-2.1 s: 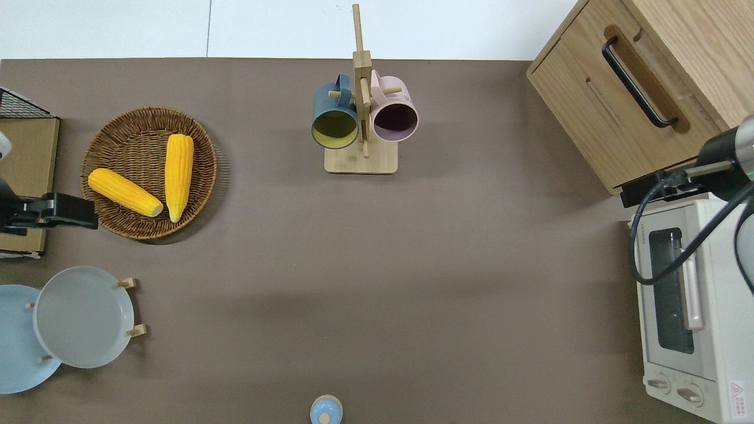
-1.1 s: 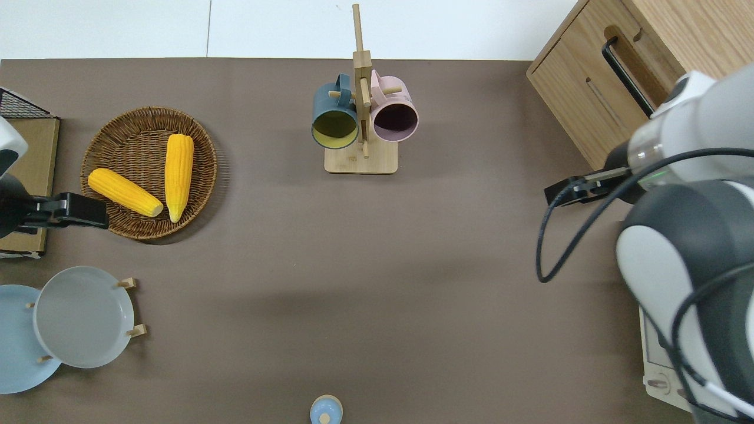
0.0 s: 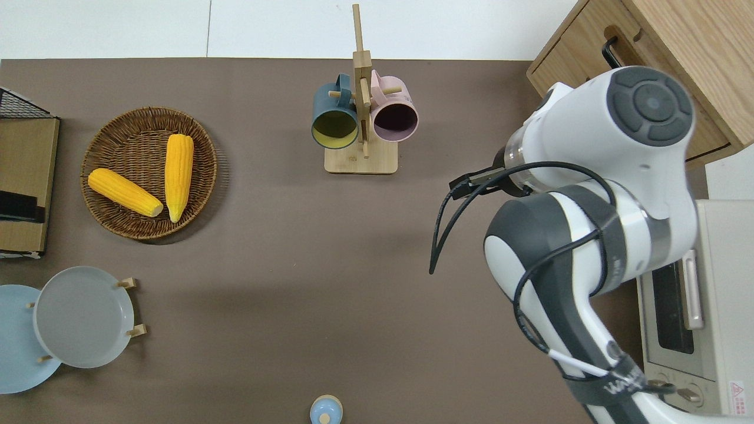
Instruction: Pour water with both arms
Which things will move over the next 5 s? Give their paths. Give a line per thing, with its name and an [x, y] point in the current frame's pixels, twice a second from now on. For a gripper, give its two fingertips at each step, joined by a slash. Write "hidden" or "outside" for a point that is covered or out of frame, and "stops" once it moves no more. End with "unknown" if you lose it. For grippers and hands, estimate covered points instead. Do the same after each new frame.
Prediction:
pink mug: [394, 110] [394, 110] [394, 110] [394, 109] [395, 104] [398, 101] [399, 100] [406, 97] [413, 94] [417, 95] [382, 152]
right gripper: [450, 184]/[455, 197] [414, 160]/[419, 172] [390, 138]/[397, 150] [396, 127]/[402, 140] [398, 120]/[404, 133] [403, 118]/[409, 131] [404, 117]/[410, 130] [411, 113]/[417, 126] [420, 110]/[426, 123] [425, 109]/[431, 122] [385, 157]/[390, 160]

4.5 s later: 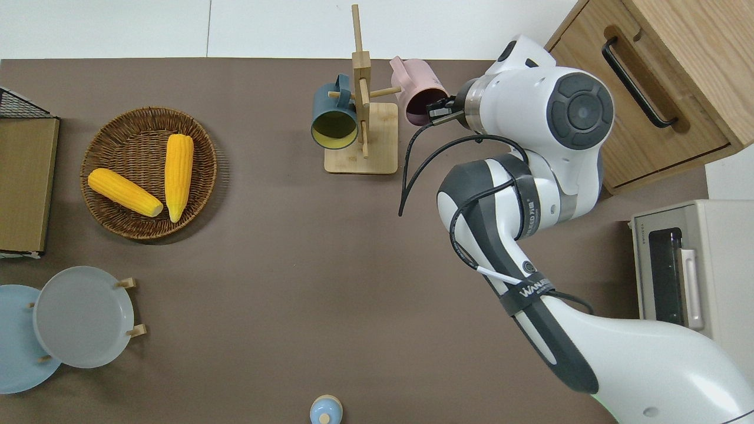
pink mug: [419, 91] [385, 148] [350, 205] [320, 242] [303, 239] [285, 237] [275, 236] stops
clear water bottle: hidden hidden hidden [165, 324] [173, 325] [181, 326] [197, 325] [224, 322] [251, 319] [256, 315] [254, 310]
left gripper: outside outside outside [166, 335]/[168, 308] [174, 337]/[177, 309] [183, 339]/[186, 310] [201, 338]/[201, 310] [231, 333]/[228, 306] [262, 328]/[254, 302] [272, 317]/[255, 298] [275, 304]/[247, 292]
right gripper: [428, 106]/[434, 119] [388, 154]/[392, 158] [348, 201]/[351, 197] [317, 233]/[320, 222] [305, 231]/[309, 218] [292, 229]/[298, 215] [330, 222]/[337, 212] [447, 208]/[452, 210] [563, 194]/[567, 208] [601, 192]/[604, 209] [611, 194]/[613, 212]

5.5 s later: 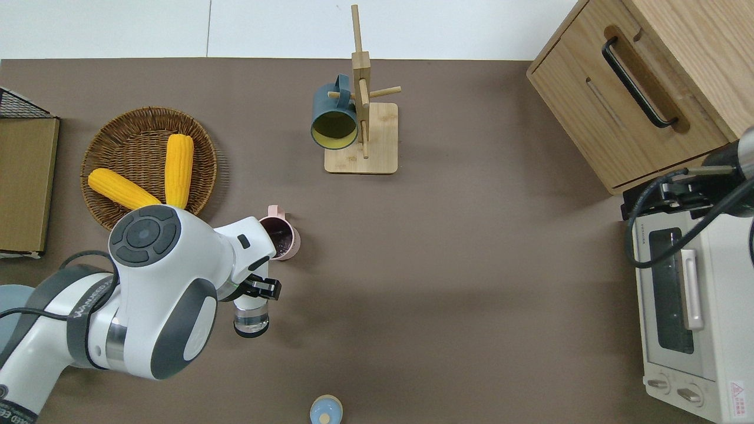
clear water bottle: [251, 305] [251, 312] [251, 312] [251, 311] [250, 310] [251, 309] [254, 308] [257, 307] [253, 311] [229, 303] [134, 259]
left gripper: [278, 291]/[238, 286] [279, 300]/[238, 294] [279, 299]/[238, 293] [279, 298]/[238, 292] [279, 297]/[238, 291] [280, 295]/[239, 289] [280, 293]/[241, 288] [281, 291]/[243, 287] [276, 298]/[241, 291] [247, 295]/[223, 282] [139, 255]/[130, 235]
right gripper: [622, 197]/[623, 216] [638, 197]/[638, 216] [624, 199]/[624, 218] stops

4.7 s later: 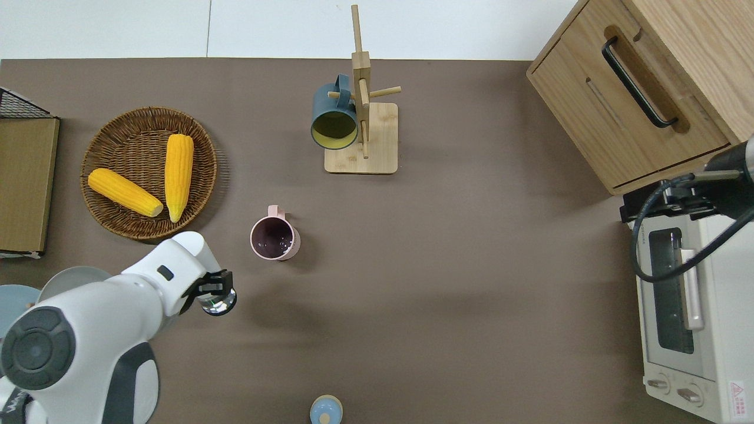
clear water bottle: [214, 294] [95, 241] [62, 228] hidden hidden hidden hidden hidden hidden hidden hidden
left gripper: [230, 289]/[211, 272] [93, 239]/[90, 216] [55, 226]/[58, 201] outside outside outside outside outside outside outside outside

